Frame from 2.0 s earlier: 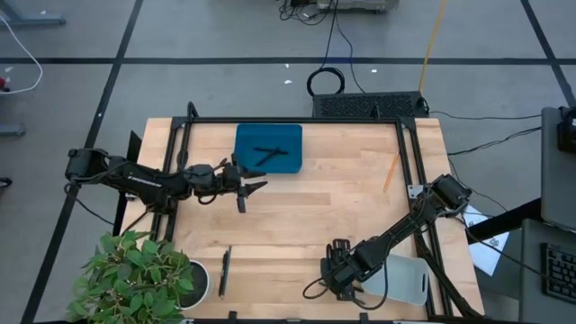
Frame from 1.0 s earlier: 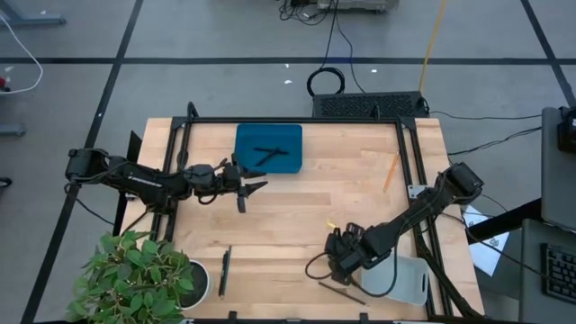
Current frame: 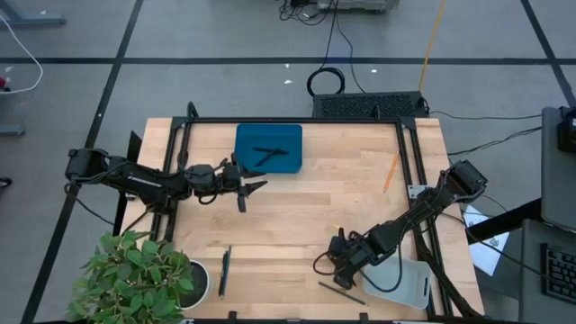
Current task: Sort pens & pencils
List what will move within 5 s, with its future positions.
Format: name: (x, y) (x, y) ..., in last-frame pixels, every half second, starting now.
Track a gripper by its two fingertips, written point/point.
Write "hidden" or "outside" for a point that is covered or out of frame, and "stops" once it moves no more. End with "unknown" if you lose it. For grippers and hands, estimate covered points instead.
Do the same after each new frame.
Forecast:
black pen: hidden hidden hidden hidden hidden hidden (300, 219) (295, 196) (293, 190) (294, 185) (292, 172)
robot's left gripper: (266, 174)/(268, 182) (266, 175)/(268, 182) (266, 175)/(268, 183) (266, 175)/(268, 183) (266, 175)/(268, 183) (266, 175)/(268, 183) (266, 175)/(268, 183) (265, 179)/(266, 187) (259, 188)/(258, 197) (259, 184)/(259, 193) (259, 183)/(258, 192)
robot's right gripper: (335, 274)/(340, 260) (339, 271)/(344, 257) (340, 267)/(345, 257) (344, 260)/(346, 255) (343, 255)/(344, 255) (335, 247)/(335, 247) (309, 225)/(309, 225) (292, 192)/(292, 192) (293, 189)/(293, 188) (293, 189)/(293, 189) (291, 162)/(291, 162)

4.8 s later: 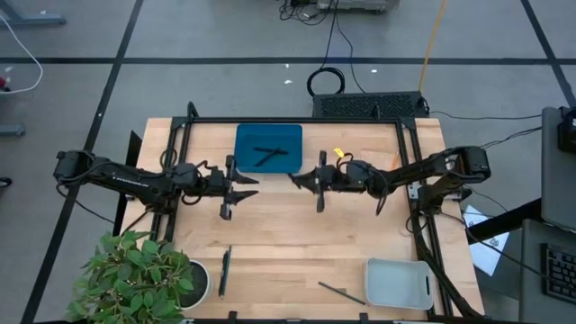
black pen: (294, 181) (288, 160) (283, 142) (285, 140) (283, 144) (272, 156) (265, 163) stops
robot's left gripper: (259, 183)/(258, 192) (259, 183)/(258, 192) (259, 183)/(258, 192) (259, 181)/(259, 190) (259, 181)/(259, 190) (259, 182)/(259, 191) (259, 176)/(260, 185) (259, 176)/(260, 185) (261, 174)/(262, 181) (262, 199)/(265, 205) (231, 223)/(236, 228)
robot's right gripper: (293, 178)/(293, 177) (283, 145)/(283, 145) (283, 142)/(284, 142) (284, 140)/(284, 140) (283, 145)/(284, 144) (284, 146)/(289, 137) (325, 187)/(324, 173) (335, 190)/(334, 176) stops

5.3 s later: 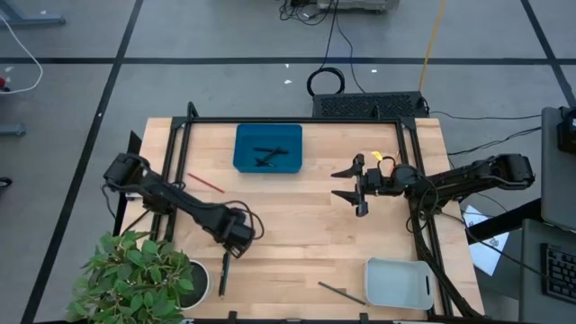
robot's left gripper: (223, 236)/(228, 242) (223, 240)/(228, 246) (230, 247)/(235, 252) (220, 250)/(225, 255) (221, 253)/(226, 258) (219, 257)/(225, 262) (219, 258)/(225, 264) (222, 259)/(227, 264) (228, 258)/(228, 259) (239, 246)/(239, 247) (246, 237)/(246, 237)

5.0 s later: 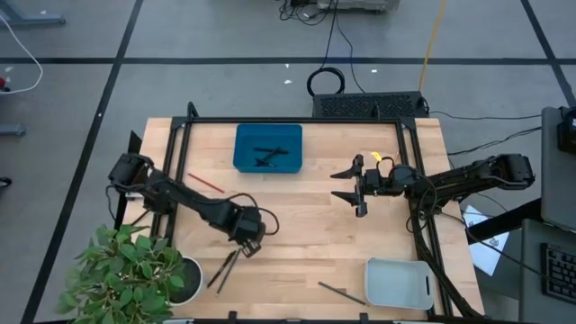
black pen: (220, 269) (220, 269) (220, 269) (219, 268) (218, 266) (224, 252) (250, 221) (282, 185) (290, 171) (282, 172) (273, 163)
robot's left gripper: (246, 237)/(246, 237) (229, 257)/(230, 259) (221, 259)/(227, 267) (221, 259)/(226, 265) (225, 260)/(226, 262) (234, 249)/(234, 249) (271, 210)/(271, 211) (300, 173)/(300, 174) (286, 180)/(286, 181) (281, 179)/(281, 180) (272, 153)/(273, 153)

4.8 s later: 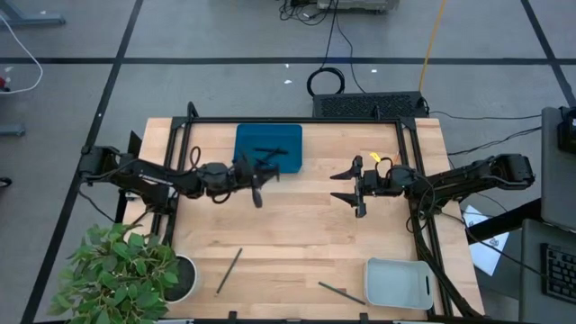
black pen: (277, 172) (266, 148) hidden (269, 166) stops
orange pencil: (392, 171) (392, 171) (392, 171) (392, 171) (392, 171) (392, 171) (391, 171) (381, 170) (377, 168) (362, 168) (355, 175)
robot's left gripper: (279, 168)/(279, 169) (267, 145)/(268, 145) (266, 145)/(271, 151) (269, 146)/(276, 157) (269, 153)/(274, 166) stops
robot's right gripper: (330, 192)/(330, 178) (330, 192)/(330, 178) (330, 192)/(330, 178) (332, 170)/(337, 158) (367, 182)/(376, 179) (381, 190)/(390, 189) (381, 188)/(389, 187) (385, 189)/(385, 189) (383, 188)/(383, 188) (371, 184)/(371, 184) (366, 187)/(366, 187)

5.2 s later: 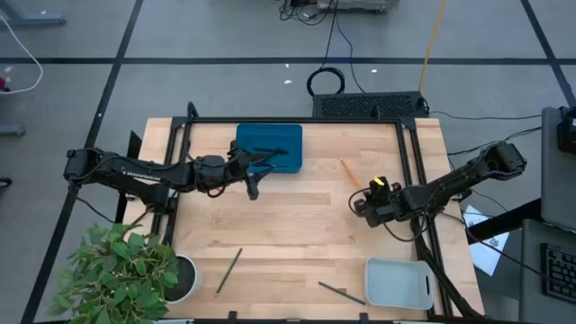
orange pencil: (353, 177) (351, 180) (350, 181) (349, 181) (349, 181) (349, 179) (346, 176) (327, 163) (313, 166) (305, 177) (318, 204)
robot's left gripper: (268, 155)/(274, 168) (268, 155)/(274, 168) (268, 155)/(274, 168) (268, 155)/(274, 168) (268, 155)/(274, 168) (268, 155)/(274, 168) (268, 155)/(274, 168) (269, 156)/(274, 169) (271, 164)/(272, 179) stops
robot's right gripper: (365, 191)/(365, 191) (365, 197)/(365, 197) (357, 203)/(362, 200) (363, 202)/(368, 198) (365, 197)/(367, 195) (366, 196)/(366, 196) (361, 193)/(361, 193) (342, 184)/(342, 184) (329, 176)/(329, 176) (318, 186)/(318, 186) (320, 193)/(320, 193)

